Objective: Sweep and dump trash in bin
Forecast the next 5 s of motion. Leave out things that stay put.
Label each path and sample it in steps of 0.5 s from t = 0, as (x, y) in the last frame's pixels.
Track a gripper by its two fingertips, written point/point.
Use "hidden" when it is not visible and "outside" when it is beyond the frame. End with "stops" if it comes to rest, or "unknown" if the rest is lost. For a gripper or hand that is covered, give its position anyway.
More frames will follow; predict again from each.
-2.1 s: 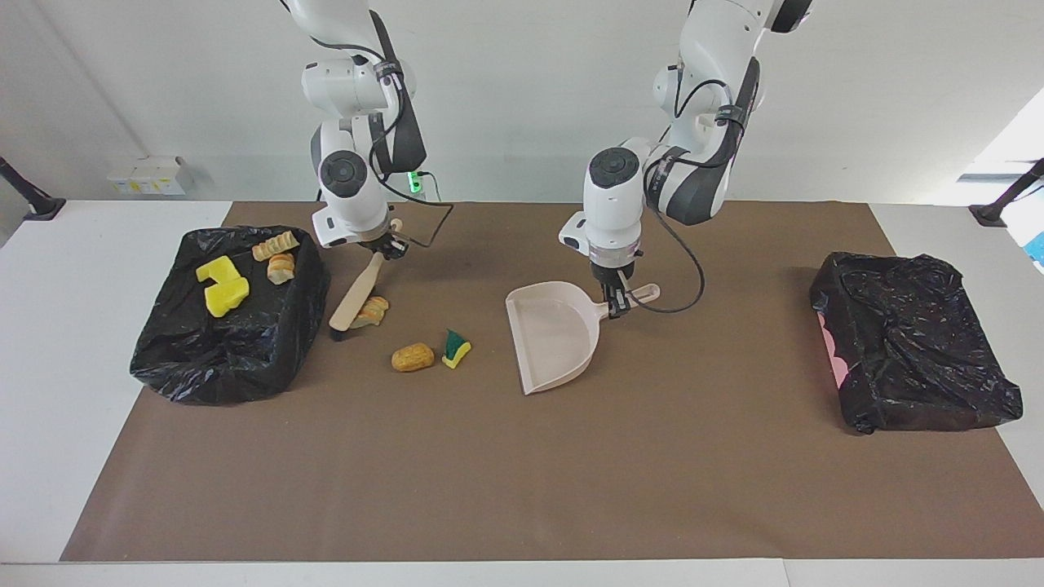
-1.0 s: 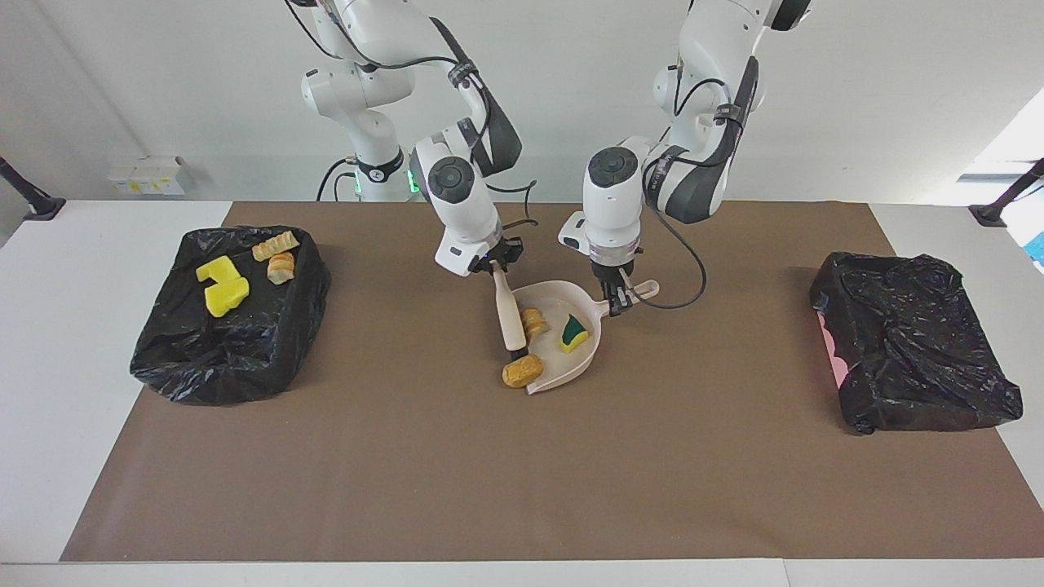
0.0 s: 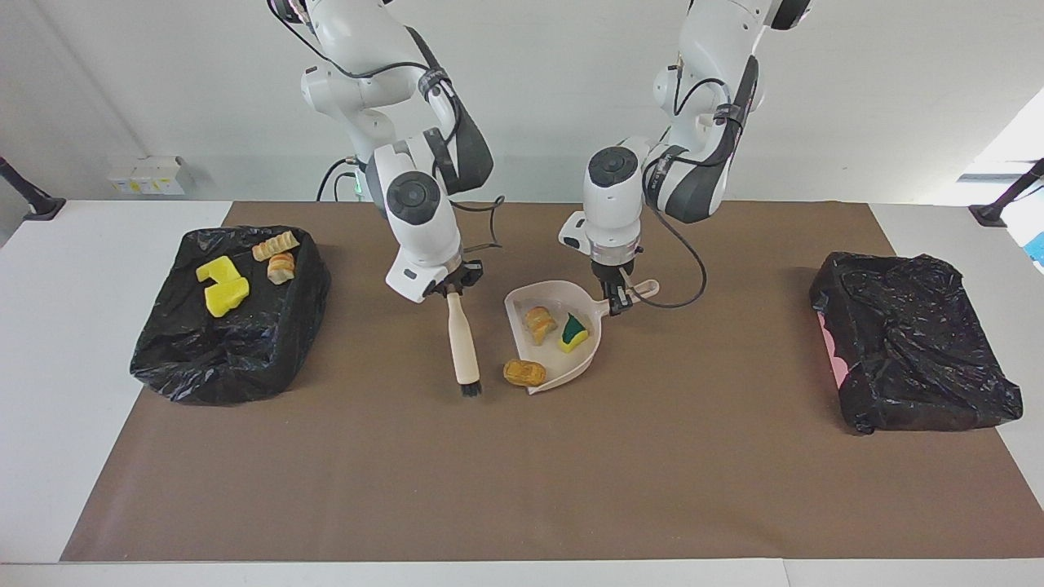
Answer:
beige hand brush: (462, 339) (509, 339) (519, 338) (530, 319) (546, 294) (561, 269) (563, 257) stops
pale pink dustpan: (558, 331) (561, 328) (562, 328) (641, 317) (749, 303) (856, 288) (940, 289) (986, 292) (999, 291) (1009, 280) (1010, 279)
golden oval bread roll: (524, 373) (549, 363) (564, 352) (650, 338) (763, 324) (876, 309) (961, 311) (985, 311) (961, 316) (919, 331) (915, 333)
small croissant: (538, 323) (541, 321) (543, 320) (618, 309) (722, 294) (825, 280) (908, 281) (952, 284) (941, 285) (905, 290) (904, 290)
green and yellow sponge: (574, 333) (577, 330) (580, 326) (659, 313) (766, 298) (873, 282) (963, 282) (1015, 286) (1008, 288) (983, 281) (930, 302)
robot's left gripper: (610, 303)/(615, 314) (612, 298)/(618, 309) (620, 300)/(625, 311) (691, 289)/(697, 301) (795, 270)/(806, 282) (919, 248)/(933, 259) (1038, 254)/outside outside outside outside outside
robot's right gripper: (446, 293)/(458, 291) (497, 298)/(508, 294) (487, 297)/(498, 294) (478, 271)/(490, 269) (543, 230)/(554, 231) (558, 225)/(568, 225) (550, 225)/(583, 226) (505, 235)/(550, 237) (411, 259)/(461, 252) (291, 263)/(348, 254) (220, 233)/(282, 230)

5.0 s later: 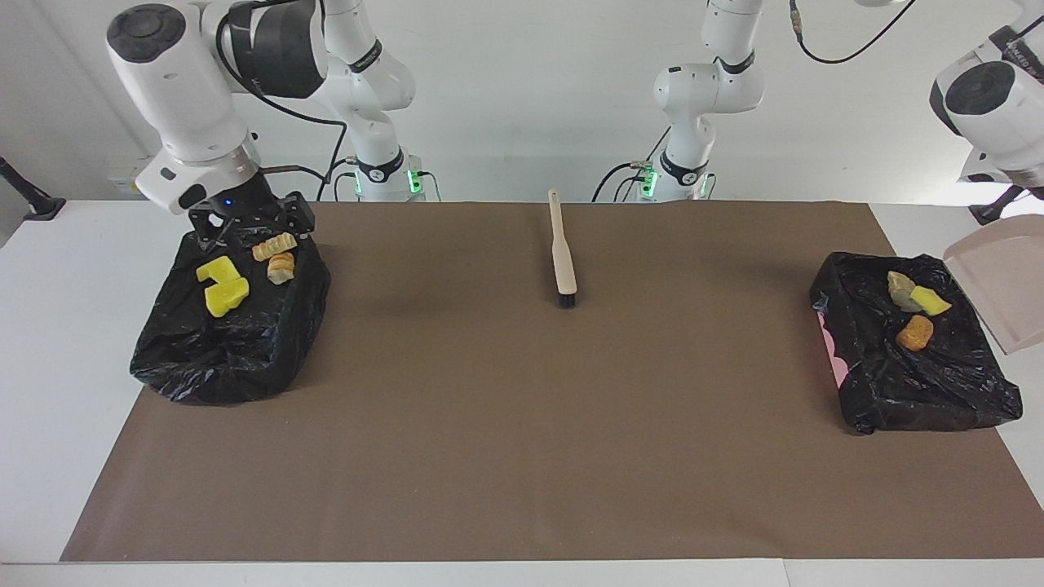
pale pink dustpan: (1010, 279) (948, 290) (861, 305) (795, 328) (669, 378) (608, 401) (583, 404) stops
robot's left gripper: outside (1017, 228)/(1033, 238) (898, 257)/(913, 267) (758, 292)/(774, 299) (644, 322)/(659, 325) (591, 338)/(607, 339) (566, 342)/(582, 342) (555, 344)/(589, 342) (596, 343)/(645, 340) (695, 279)/(750, 278) (775, 227)/(835, 229)
robot's right gripper: (220, 233)/(282, 230) (229, 218)/(290, 213) stops

